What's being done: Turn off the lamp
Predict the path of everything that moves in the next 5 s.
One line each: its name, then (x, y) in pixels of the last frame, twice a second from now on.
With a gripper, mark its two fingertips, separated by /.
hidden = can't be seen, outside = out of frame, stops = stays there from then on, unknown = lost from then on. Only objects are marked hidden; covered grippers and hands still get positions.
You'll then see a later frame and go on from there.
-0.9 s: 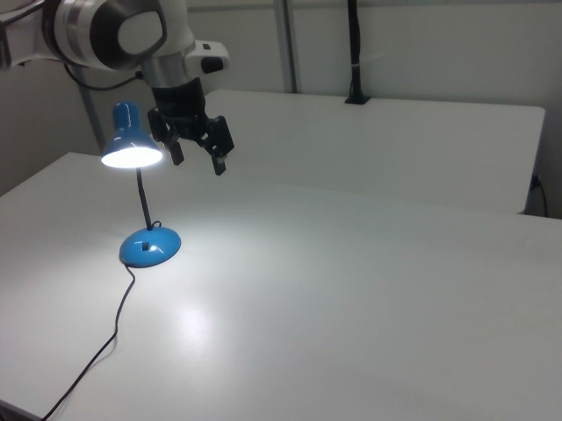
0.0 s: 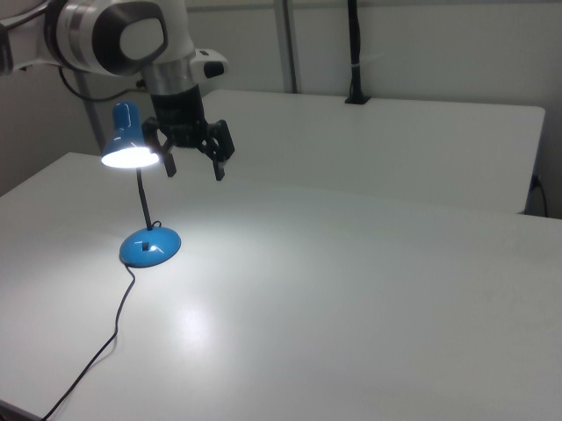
gripper: (221, 178)/(176, 176) (192, 216)/(152, 216) (170, 239)/(170, 239) (162, 245)/(162, 245) (154, 247)/(154, 247) (150, 246)/(150, 246) (150, 250)/(150, 250) (148, 248)/(148, 248) stops

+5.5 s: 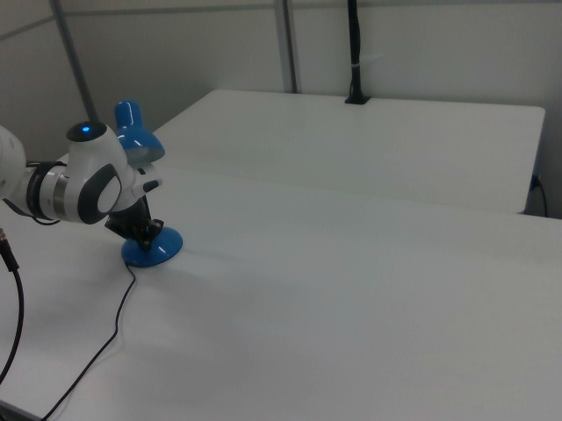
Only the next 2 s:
gripper: (147, 248)/(147, 248) (148, 268)/(148, 268) (144, 286)/(134, 285) (164, 248)/(124, 244) (209, 189)/(168, 182)

